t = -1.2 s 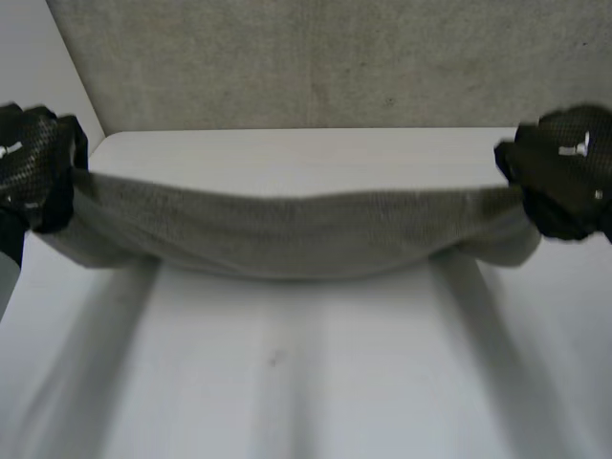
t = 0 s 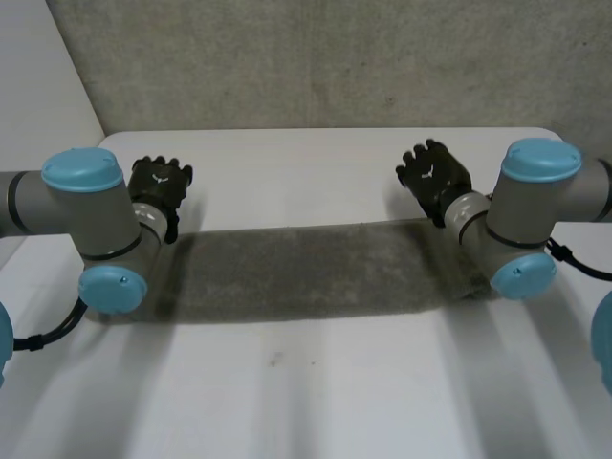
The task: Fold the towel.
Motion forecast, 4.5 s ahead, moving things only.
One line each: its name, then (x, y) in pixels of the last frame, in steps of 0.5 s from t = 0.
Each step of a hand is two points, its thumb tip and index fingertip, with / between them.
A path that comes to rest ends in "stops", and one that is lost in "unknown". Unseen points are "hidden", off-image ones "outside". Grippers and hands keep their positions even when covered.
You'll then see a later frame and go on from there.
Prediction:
gray towel: (299, 273) (299, 273) (296, 273) (331, 284) (342, 288) (339, 286) (335, 284) (323, 292) (313, 298) (311, 299)
left robot hand: (171, 237)/(188, 170) (155, 214)/(164, 117) (165, 273)/(171, 178) (167, 278)/(174, 181) (192, 285)/(200, 191) (231, 293)/(241, 206) (270, 302)/(282, 221) (256, 301)/(270, 210) (248, 296)/(261, 199) (269, 291)/(275, 198)
right robot hand: (439, 223)/(400, 171) (488, 229)/(462, 153) (489, 281)/(480, 255) (430, 217)/(405, 182) (407, 218)/(378, 179) (409, 262)/(384, 223) (411, 306)/(390, 267) (387, 287)/(367, 249) (365, 271)/(344, 223) (358, 284)/(330, 210)

